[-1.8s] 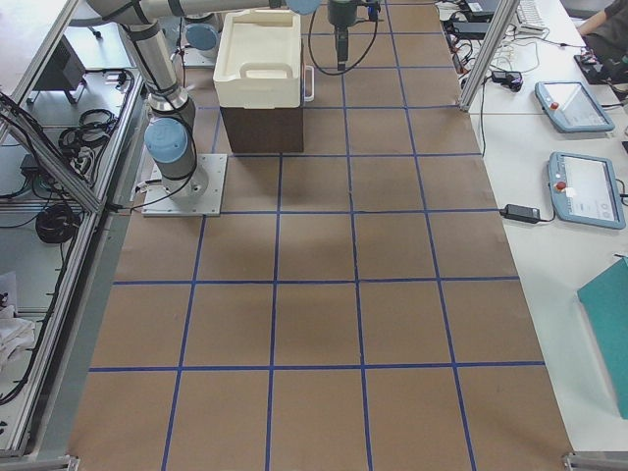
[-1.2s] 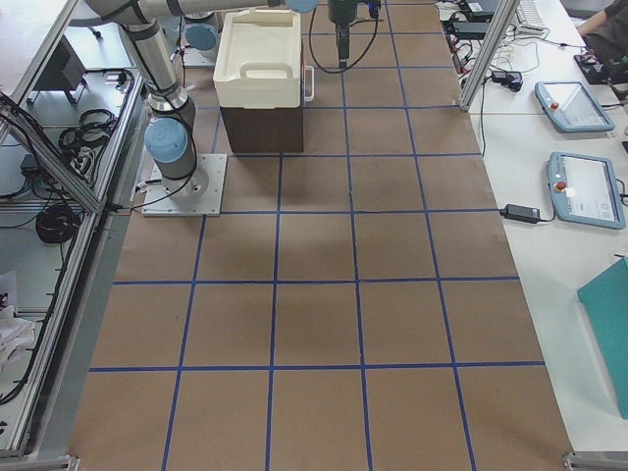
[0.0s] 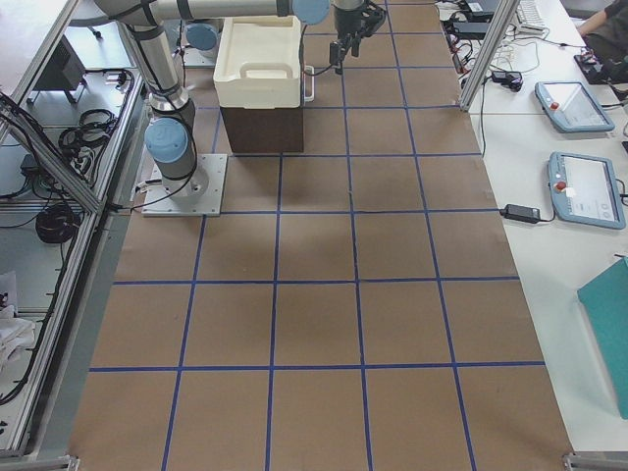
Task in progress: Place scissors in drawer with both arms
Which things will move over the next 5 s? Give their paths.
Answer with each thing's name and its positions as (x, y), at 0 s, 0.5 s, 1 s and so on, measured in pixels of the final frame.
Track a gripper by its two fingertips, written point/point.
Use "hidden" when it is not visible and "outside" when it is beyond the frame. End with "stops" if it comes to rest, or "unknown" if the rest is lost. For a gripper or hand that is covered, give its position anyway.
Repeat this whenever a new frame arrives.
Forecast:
robot's left gripper: outside outside outside/(355, 5) (356, 1)/(361, 12) (356, 6)/(359, 16) (361, 11)/(362, 22) (364, 12)/(365, 23) stops
robot's right gripper: (355, 57)/(339, 73) (355, 58)/(334, 69) (350, 65)/(327, 71) (346, 71)/(323, 74) (344, 76)/(320, 77) (342, 80)/(319, 80) (337, 82)/(314, 81) (333, 83)/(311, 81) (331, 85)/(309, 82) stops

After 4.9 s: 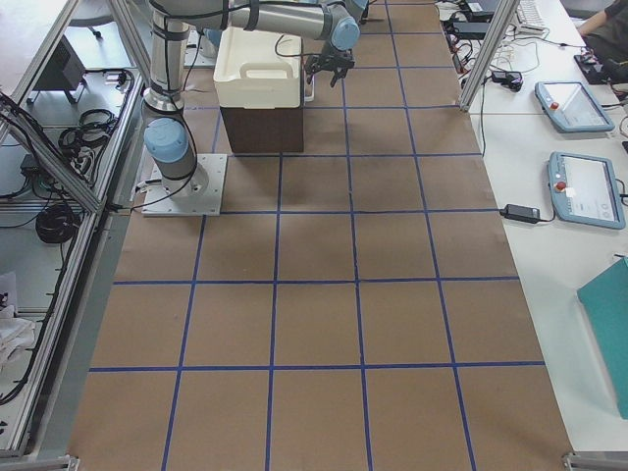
wooden drawer with white handle: (281, 87) (281, 87) (281, 87) (281, 87) (285, 87) (292, 87) (299, 87) (306, 87) (311, 87) (314, 87) (317, 88)
robot's left gripper: (365, 17)/(365, 22) (364, 17)/(365, 22) (365, 16)/(365, 20) (364, 9)/(364, 12) outside/(362, 0) outside outside outside outside outside outside
robot's right gripper: (330, 86)/(309, 83) (331, 88)/(309, 85) (331, 88)/(310, 86) (330, 90)/(309, 87) (336, 89)/(315, 88) (343, 87)/(322, 88) (350, 85)/(330, 88) (355, 84)/(335, 87) (361, 83)/(340, 87) (364, 85)/(344, 89) (368, 85)/(348, 89)

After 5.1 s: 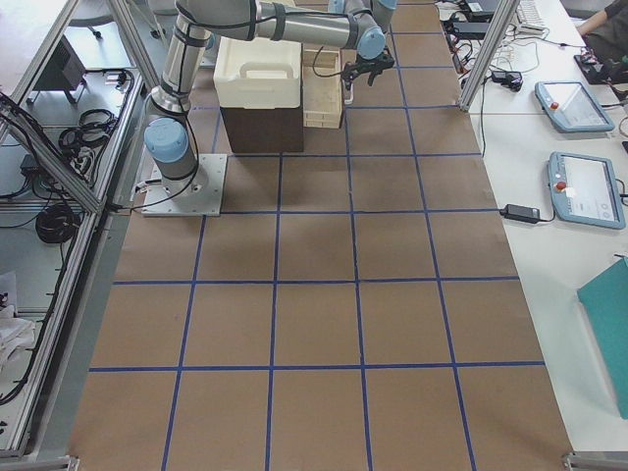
robot's left gripper: outside outside outside outside outside outside outside outside outside outside (342, 2)/(335, 2)
robot's right gripper: (369, 85)/(349, 89) (373, 85)/(353, 90) (375, 88)/(355, 92) (377, 86)/(358, 92) (380, 85)/(361, 91) (382, 76)/(363, 83) (382, 63)/(371, 78) (376, 57)/(372, 74) (372, 55)/(370, 72) stops

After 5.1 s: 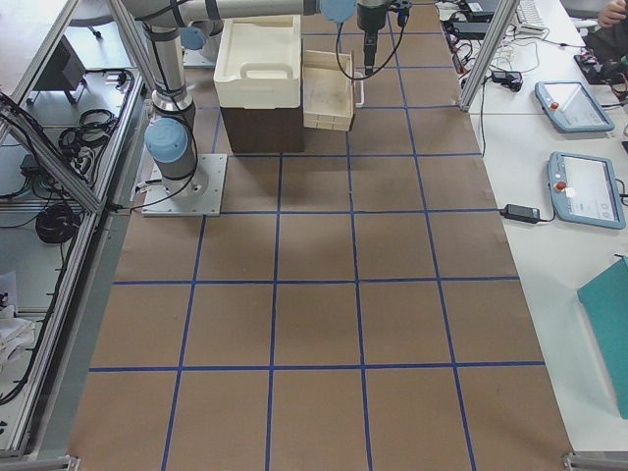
orange-handled scissors: hidden (347, 47) (345, 57) (340, 68) (337, 74) (333, 80) (330, 82) (328, 85) stops
robot's left gripper: (343, 10)/(335, 10) (350, 36)/(342, 36) (348, 60)/(340, 60) (345, 73)/(337, 72) (342, 78)/(334, 78) (336, 83)/(329, 82) (332, 84)/(325, 83) (333, 83)/(320, 81) (340, 78)/(316, 76) (350, 57)/(325, 58) (361, 20)/(342, 29)
robot's right gripper: (371, 57)/(369, 74) (371, 59)/(370, 76) (371, 59)/(370, 76) (371, 59)/(370, 76) (373, 61)/(371, 78) (373, 61)/(372, 79) (372, 61)/(371, 79) (367, 62)/(366, 79) (363, 55)/(363, 73) (359, 52)/(361, 71) (351, 53)/(354, 71)

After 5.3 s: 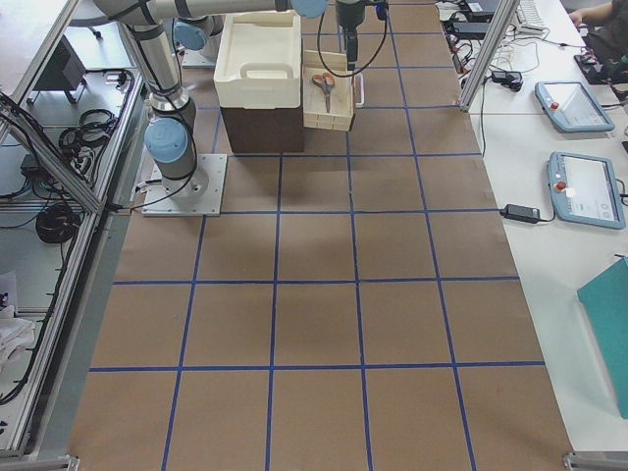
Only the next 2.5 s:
robot's left gripper: outside/(349, 4) outside outside outside outside outside

